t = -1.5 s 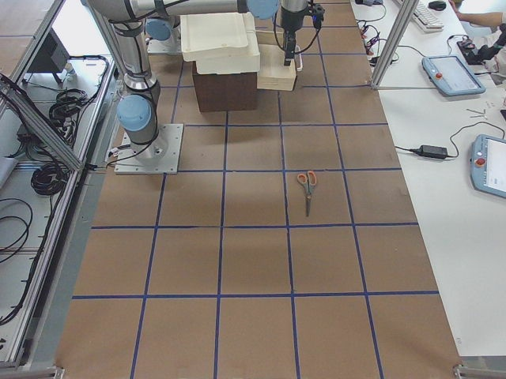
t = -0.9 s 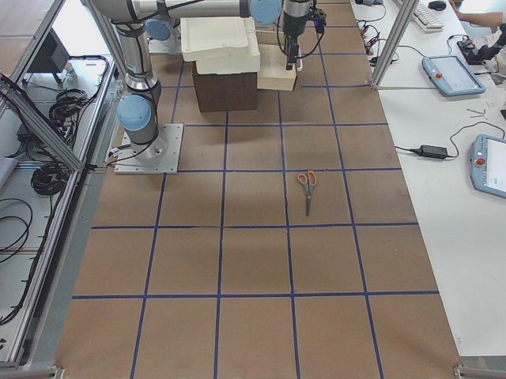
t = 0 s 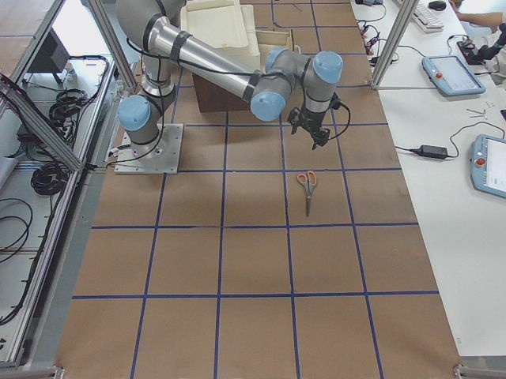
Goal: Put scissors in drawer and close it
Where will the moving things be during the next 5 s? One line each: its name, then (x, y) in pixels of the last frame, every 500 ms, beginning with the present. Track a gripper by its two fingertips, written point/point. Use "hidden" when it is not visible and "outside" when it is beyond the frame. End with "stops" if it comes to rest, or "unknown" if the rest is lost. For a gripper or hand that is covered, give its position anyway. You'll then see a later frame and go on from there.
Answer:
orange-handled scissors: (308, 190) (308, 190) (308, 190) (308, 190) (308, 190) (308, 190) (308, 190) (308, 190) (308, 188) (312, 173) (313, 140)
robot's right gripper: (294, 131)/(313, 145) (300, 168)/(323, 175) (296, 180)/(319, 180) (294, 193)/(316, 192) (294, 195)/(315, 194) (296, 193)/(315, 192) (296, 193)/(314, 192) (297, 193)/(313, 193) (301, 193)/(309, 193) (307, 183)/(316, 183) (313, 138)/(322, 138)

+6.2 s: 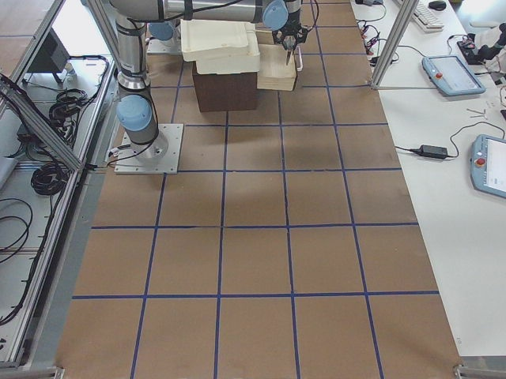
orange-handled scissors: (289, 47) (283, 46) (280, 49) (278, 51) (277, 53) (276, 55) (276, 56) stops
robot's right gripper: (286, 50)/(294, 50) (279, 50)/(287, 50) (276, 51)/(284, 51) (274, 54)/(281, 54) (273, 55)/(280, 56) (272, 57)/(279, 58) (272, 59)/(279, 59) (271, 58)/(278, 59) (269, 57)/(281, 58) (275, 46)/(295, 47) (283, 49)/(305, 54)

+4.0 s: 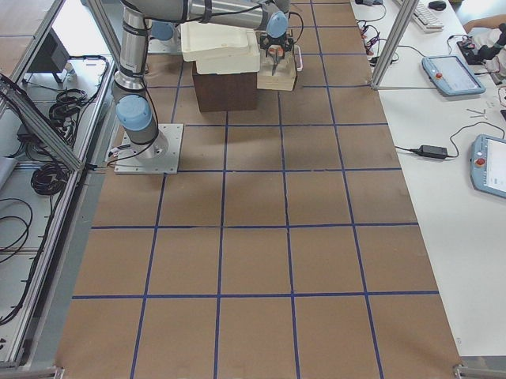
robot's left gripper: outside outside outside/(275, 0) outside/(285, 7) (303, 13)/(306, 20) (305, 23)/(308, 30) (301, 28)/(304, 34) (294, 32)/(298, 38) (290, 32)/(294, 38) (286, 31)/(290, 37) (281, 29)/(286, 36)
robot's right gripper: (269, 57)/(281, 58) (275, 46)/(295, 47) (283, 49)/(305, 55) (281, 51)/(296, 64) (277, 46)/(281, 61) (272, 47)/(275, 63) (277, 50)/(279, 66) stops

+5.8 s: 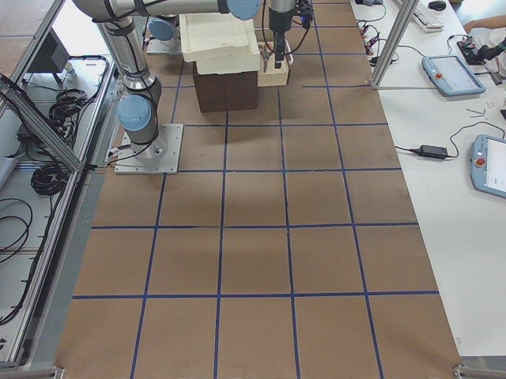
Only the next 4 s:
wooden drawer with white handle: (269, 58) (263, 58) (258, 58) (253, 58) (248, 58) (243, 58) stops
robot's left gripper: (275, 31)/(280, 37) (270, 30)/(275, 37) (263, 29)/(269, 37) (259, 30)/(265, 37) (253, 28)/(259, 37) (249, 28)/(255, 36) (255, 28)/(260, 35) (279, 12)/(285, 19) outside/(283, 4)

